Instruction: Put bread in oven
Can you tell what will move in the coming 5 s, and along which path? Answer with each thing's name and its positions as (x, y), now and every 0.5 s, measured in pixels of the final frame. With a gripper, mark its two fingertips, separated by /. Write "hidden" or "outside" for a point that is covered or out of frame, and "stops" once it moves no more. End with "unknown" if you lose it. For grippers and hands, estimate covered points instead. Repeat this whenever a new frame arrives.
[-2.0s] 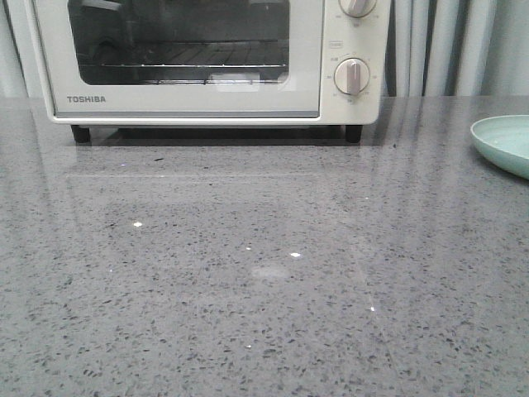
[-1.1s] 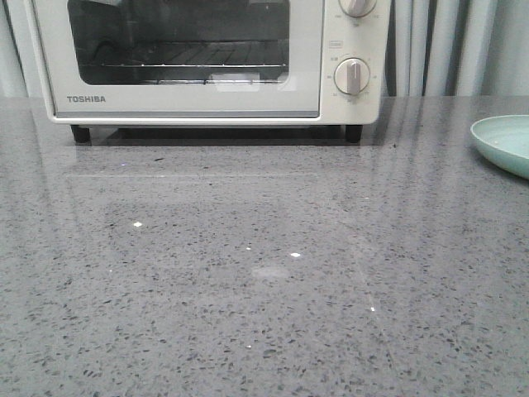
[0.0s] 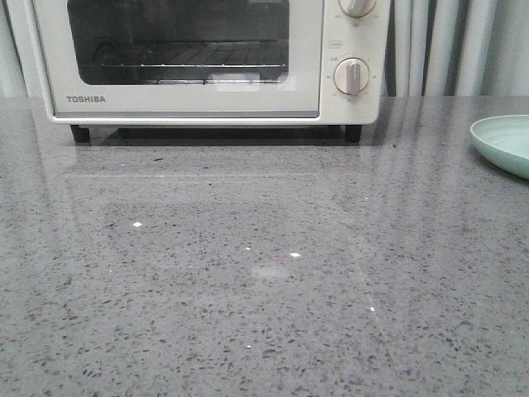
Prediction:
oven door with glass window: (179, 55) (179, 55) (179, 55) (179, 55) (179, 55) (179, 55) (179, 55) (179, 55) (176, 57) (167, 121) (167, 148)

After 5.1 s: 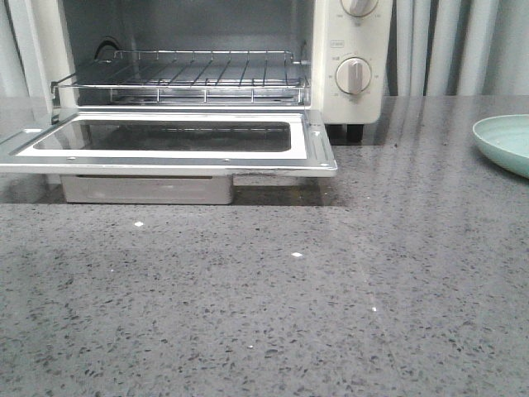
golden croissant bread: hidden hidden hidden hidden hidden hidden hidden hidden hidden (406, 18) (337, 5)

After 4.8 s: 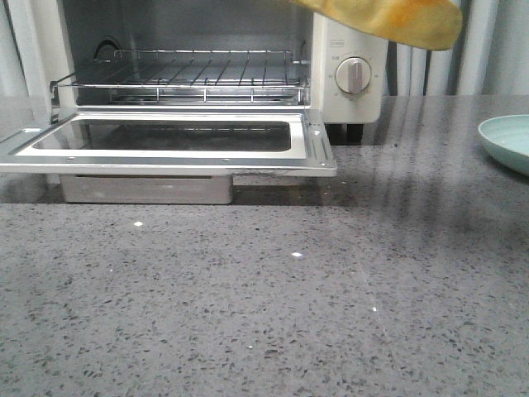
golden croissant bread: (368, 7) (291, 3) (253, 24) (224, 38) (212, 38) (215, 49) (212, 53) (210, 56) stops
right gripper: outside outside outside (210, 19)/(228, 12) (198, 22)/(217, 15) (184, 31)/(212, 7) outside outside outside outside outside

